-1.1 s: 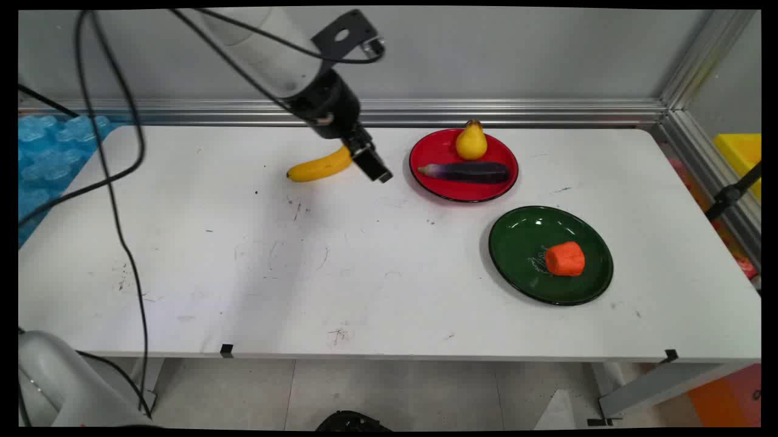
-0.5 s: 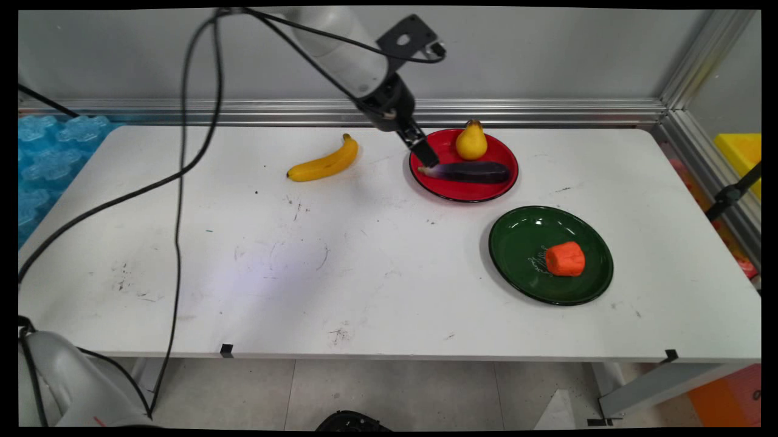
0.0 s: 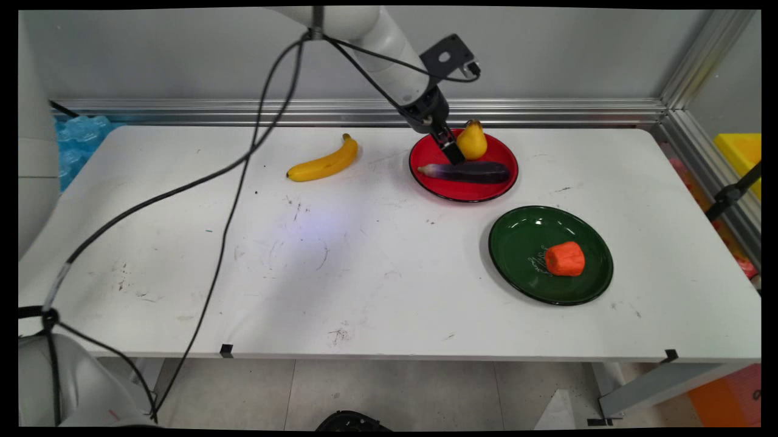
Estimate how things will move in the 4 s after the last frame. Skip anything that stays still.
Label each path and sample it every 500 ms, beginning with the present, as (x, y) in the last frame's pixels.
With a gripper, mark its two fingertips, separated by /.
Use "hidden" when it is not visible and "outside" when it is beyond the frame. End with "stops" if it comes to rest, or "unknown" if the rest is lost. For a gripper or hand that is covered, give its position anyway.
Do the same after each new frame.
purple eggplant: (467, 172) (467, 172) (466, 172) (464, 168) (464, 152) (453, 156) (428, 180) (417, 207) (419, 227)
black robot gripper: (458, 164)/(461, 155) (469, 177)/(468, 162) (469, 183)/(467, 164) (466, 174)/(463, 163) (466, 160)/(464, 149) (452, 167)/(454, 155) (426, 193)/(429, 181) (413, 220)/(416, 207) (417, 239)/(418, 224)

